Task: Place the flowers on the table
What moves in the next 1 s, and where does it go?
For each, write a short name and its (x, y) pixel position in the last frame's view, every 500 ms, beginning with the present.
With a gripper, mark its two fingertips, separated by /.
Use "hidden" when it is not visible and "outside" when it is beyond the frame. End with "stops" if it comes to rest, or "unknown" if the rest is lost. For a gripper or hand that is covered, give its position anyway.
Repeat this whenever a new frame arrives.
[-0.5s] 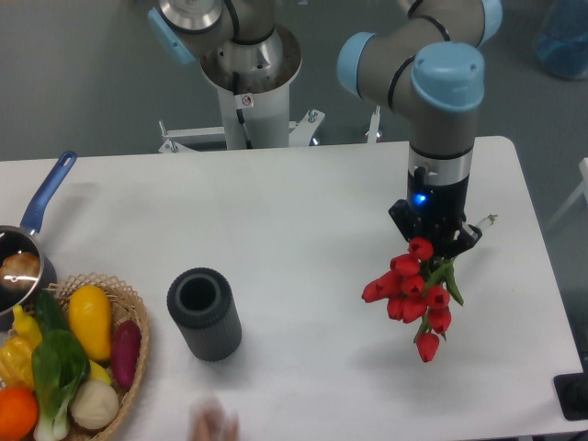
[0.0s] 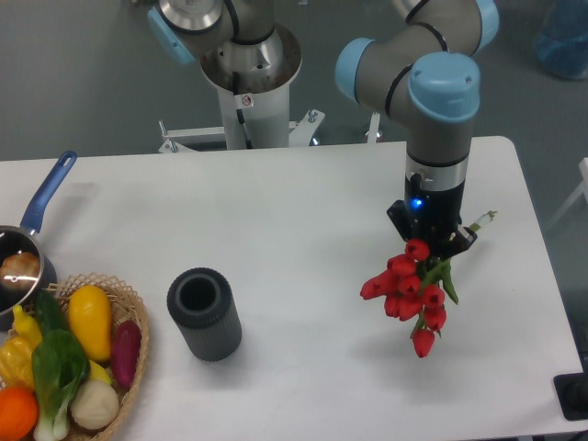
bunch of red tulips: (416, 284) (390, 275) (369, 289)
black robot gripper: (427, 258)/(439, 266) (401, 257)/(412, 265) (377, 254)/(410, 274)

